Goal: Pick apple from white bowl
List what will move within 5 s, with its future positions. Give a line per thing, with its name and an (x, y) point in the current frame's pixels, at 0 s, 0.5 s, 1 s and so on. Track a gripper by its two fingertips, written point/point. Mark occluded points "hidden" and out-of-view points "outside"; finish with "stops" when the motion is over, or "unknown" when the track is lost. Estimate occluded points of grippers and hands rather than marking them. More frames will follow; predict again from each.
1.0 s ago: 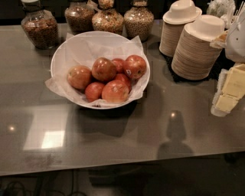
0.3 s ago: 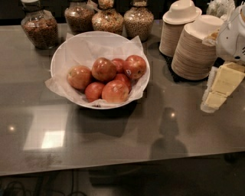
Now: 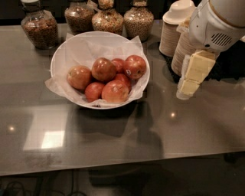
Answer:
robot gripper with yellow fingers: (182, 97)/(178, 30) (177, 94)/(175, 28) (165, 87)/(167, 24) (147, 84)/(147, 24) (134, 84)/(132, 26) (123, 85)/(121, 28) (113, 87)/(109, 30) (104, 86)/(104, 35) (101, 87)/(101, 40) (100, 89)/(99, 45) (97, 90)/(98, 50)

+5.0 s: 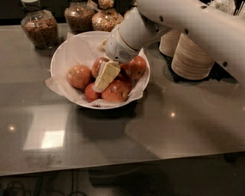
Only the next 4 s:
red apple: (104, 69) (104, 69) (104, 70) (104, 70) (103, 68) (103, 66) (105, 59) (112, 52) (122, 52)
robot gripper with yellow fingers: (97, 90)/(98, 50) (96, 89)/(98, 55) (96, 89)/(97, 60) (96, 87)/(97, 60) (96, 83)/(95, 57) (96, 81)/(95, 54) (98, 75)/(95, 48) (106, 69)/(103, 40) (117, 67)/(114, 37)

